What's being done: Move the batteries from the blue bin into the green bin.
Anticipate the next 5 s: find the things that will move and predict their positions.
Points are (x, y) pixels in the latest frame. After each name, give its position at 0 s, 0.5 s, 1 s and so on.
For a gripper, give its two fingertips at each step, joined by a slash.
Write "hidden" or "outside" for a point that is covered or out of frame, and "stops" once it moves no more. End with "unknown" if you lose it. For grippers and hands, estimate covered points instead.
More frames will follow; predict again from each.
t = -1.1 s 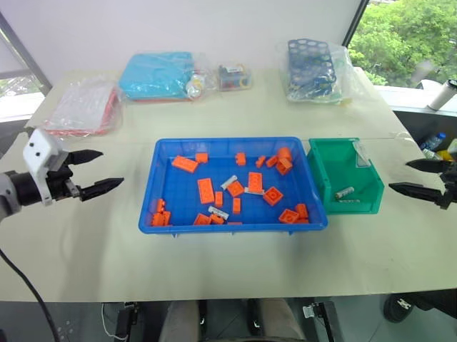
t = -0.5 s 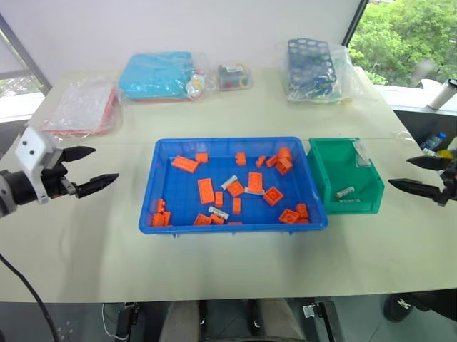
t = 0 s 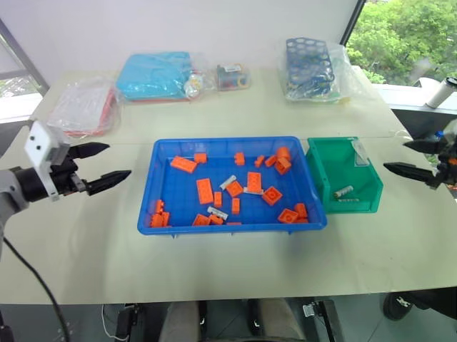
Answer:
white battery: (218, 213) (215, 213) (216, 212) (214, 212) (214, 212) (214, 212) (223, 202) (267, 148) hidden hidden hidden
left gripper: (110, 145)/(131, 172) (159, 161)/(173, 196) (167, 169)/(180, 204) (169, 171)/(181, 207) (169, 170)/(181, 206) (170, 167)/(182, 203) (174, 166)/(185, 203) (186, 167)/(195, 205) (191, 165)/(199, 204) (189, 163)/(198, 201) (187, 160)/(197, 198)
right gripper: (402, 144)/(383, 165) (279, 139)/(271, 168) (225, 179)/(222, 205) (222, 173)/(218, 197) (217, 193)/(214, 209) (217, 202)/(214, 215) (222, 196)/(221, 205) (267, 145)/(265, 153) (285, 147)/(281, 154) (260, 161)/(253, 171) (234, 175)/(226, 187)

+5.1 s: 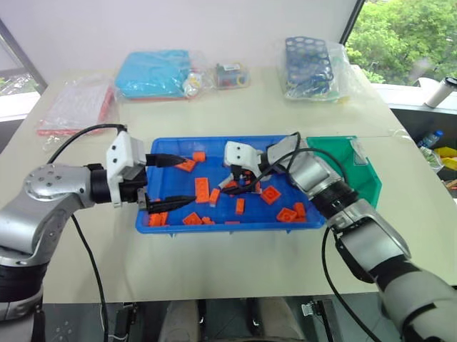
white battery: (226, 182) (225, 177) (252, 143) (307, 155) (331, 177) stops
white battery: (252, 190) (253, 194) (258, 197) (257, 198) (255, 198) (257, 199) (258, 196) (258, 192) (264, 191) (305, 187) (331, 180)
square orange brick: (233, 187) (243, 187) (248, 188) (245, 187) (243, 187) (246, 187) (246, 187) (245, 186) (244, 183) (241, 174) (240, 166)
long orange brick: (253, 181) (258, 181) (261, 181) (258, 180) (257, 180) (259, 180) (260, 178) (260, 174) stops
hollow square orange brick: (270, 194) (271, 196) (273, 197) (270, 196) (269, 196) (271, 196) (274, 199) (276, 203) (277, 205) (279, 205) (281, 205)
left gripper: (186, 160)/(197, 197) (186, 152)/(198, 190) (189, 151)/(201, 187) (196, 151)/(206, 186) (197, 150)/(207, 185) (194, 150)/(204, 186) (192, 148)/(203, 184) (192, 145)/(203, 181) (193, 145)/(203, 181) (197, 145)/(207, 181) (200, 145)/(209, 180)
right gripper: (229, 178)/(220, 190) (221, 174)/(219, 182) (249, 139)/(246, 146) (316, 136)/(304, 149) (323, 160)/(307, 178) (282, 178)/(268, 199) (260, 187)/(246, 209) (264, 185)/(249, 205) (272, 185)/(261, 200) (319, 176)/(306, 187) (361, 162)/(341, 175)

